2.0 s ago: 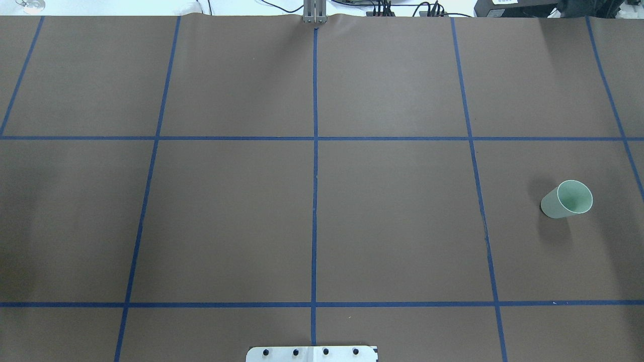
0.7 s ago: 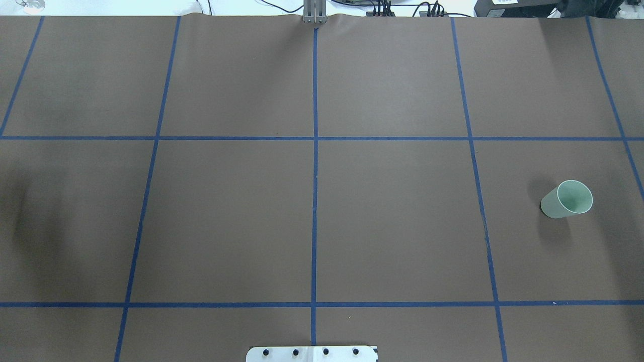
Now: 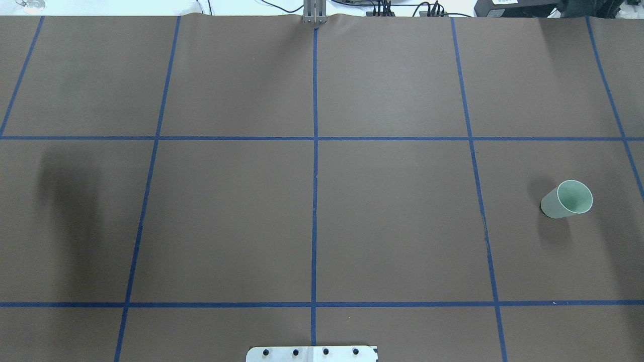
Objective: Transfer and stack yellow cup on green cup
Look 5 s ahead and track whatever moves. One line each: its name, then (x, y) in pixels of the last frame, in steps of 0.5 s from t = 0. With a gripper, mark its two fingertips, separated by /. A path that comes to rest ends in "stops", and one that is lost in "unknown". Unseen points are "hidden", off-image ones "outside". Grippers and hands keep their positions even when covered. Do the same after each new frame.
yellow cup: hidden (2, 83) (17, 79) (44, 85) (108, 105) (183, 128) (242, 137) (259, 132) (262, 134) (265, 136) (267, 138)
robot's left gripper: outside outside/(7, 71) (24, 63)/(44, 80) (62, 74)/(75, 99) (131, 94)/(138, 121) (206, 122)/(208, 153) (257, 131)/(259, 162) (272, 125)/(275, 155) (276, 127)/(278, 157) (277, 130)/(280, 160) (279, 133)/(281, 164)
robot's right gripper: outside outside outside outside outside (629, 97)/outside (539, 79)/(568, 89) (425, 90)/(463, 104) (339, 121)/(383, 134) (297, 129)/(345, 141) (279, 123)/(328, 136)

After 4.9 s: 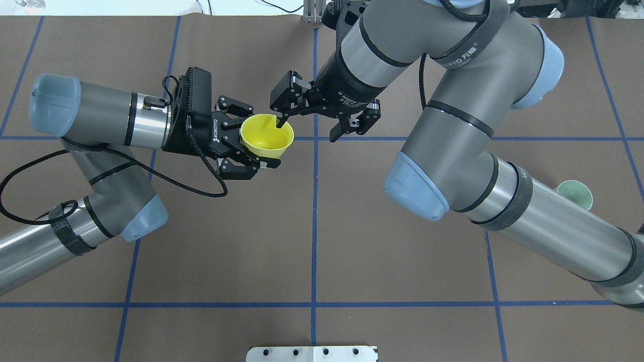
yellow cup: (267, 138) (267, 140) (266, 142) (265, 142) (264, 142) (263, 143) (263, 144) (264, 144) (269, 143) (291, 132) (343, 103)
robot's left gripper: (279, 132)/(281, 163) (279, 134)/(281, 166) (279, 135)/(281, 166) (278, 135)/(280, 167) (278, 136)/(279, 168) (277, 136)/(278, 168) (276, 137)/(277, 169) (277, 136)/(279, 168) (272, 131)/(273, 175) (270, 132)/(271, 175) (264, 132)/(266, 174)
robot's right gripper: (281, 124)/(330, 137) (275, 126)/(323, 139) (271, 137)/(319, 149) (272, 142)/(315, 152) (281, 146)/(301, 151) (278, 145)/(295, 149) (278, 146)/(293, 149) (285, 146)/(287, 146) (286, 146)/(287, 146) (310, 136)/(311, 137) (357, 105)/(359, 105)

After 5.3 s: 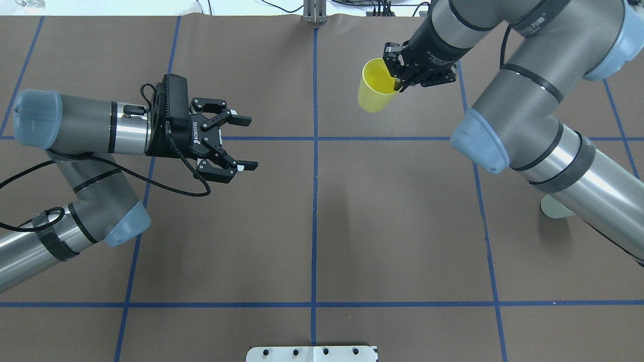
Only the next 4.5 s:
yellow cup: (378, 84) (432, 75) (473, 74) (503, 77) (534, 85) (566, 121) (599, 159) (598, 183) (591, 188) (594, 188)
robot's left gripper: (253, 124)/(258, 165) (199, 93)/(212, 127) (110, 51)/(132, 78) outside/(26, 62) outside outside outside outside stops
robot's right gripper: (396, 88)/(398, 88) (450, 76)/(452, 76) (492, 73)/(493, 73) (519, 73)/(521, 73) (553, 81)/(554, 81) (594, 120)/(595, 120) (622, 159)/(624, 159) (618, 180)/(620, 180) (610, 186)/(612, 186) (613, 186)/(614, 186)

